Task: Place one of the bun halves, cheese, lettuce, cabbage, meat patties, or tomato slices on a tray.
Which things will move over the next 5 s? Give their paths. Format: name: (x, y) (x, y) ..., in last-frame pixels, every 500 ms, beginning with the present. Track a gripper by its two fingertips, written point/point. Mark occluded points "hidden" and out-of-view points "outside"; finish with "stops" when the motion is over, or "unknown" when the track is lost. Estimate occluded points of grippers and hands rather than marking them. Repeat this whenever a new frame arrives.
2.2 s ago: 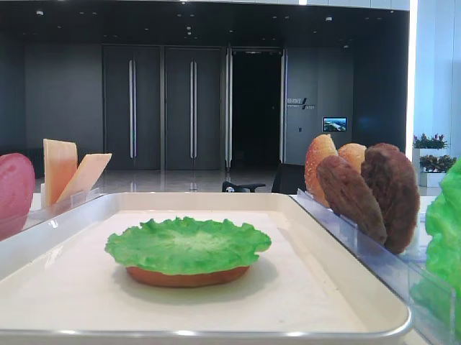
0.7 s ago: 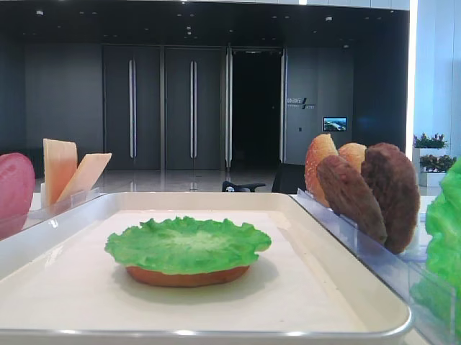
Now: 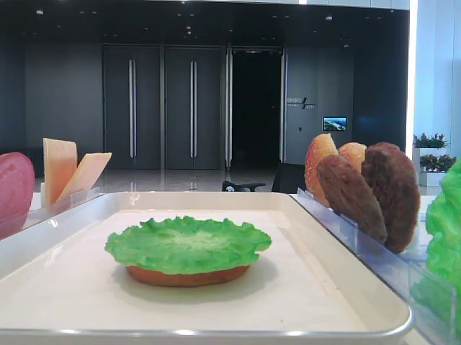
red tomato slice: (11, 196) (11, 196) (11, 196) (11, 196) (11, 196) (11, 196) (11, 196) (11, 196) (17, 161) (25, 116) (50, 80)
robot's left gripper: outside outside outside outside outside/(35, 121) outside/(50, 139) outside/(57, 167) outside/(50, 191) outside/(3, 184) (8, 162)/(14, 163) (38, 43)/(45, 40)

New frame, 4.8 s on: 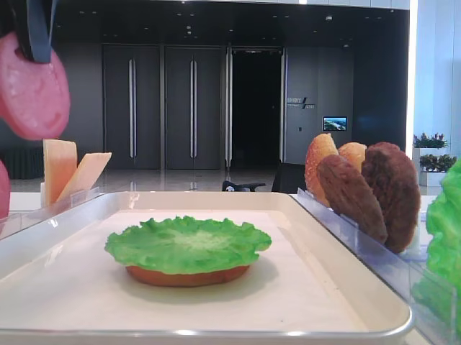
red tomato slice: (31, 86) (92, 68) (148, 114) (188, 180) (206, 190) (190, 188) (184, 196) (176, 214) (169, 236) stops
robot's left gripper: (20, 73)/(27, 72) (63, 38)/(69, 31) (121, 89)/(126, 82) (174, 158)/(179, 152) (193, 170)/(197, 163) (172, 169)/(176, 163) (168, 177)/(172, 170) (161, 201)/(173, 184) (117, 197)/(167, 141) (45, 114)/(98, 76) outside

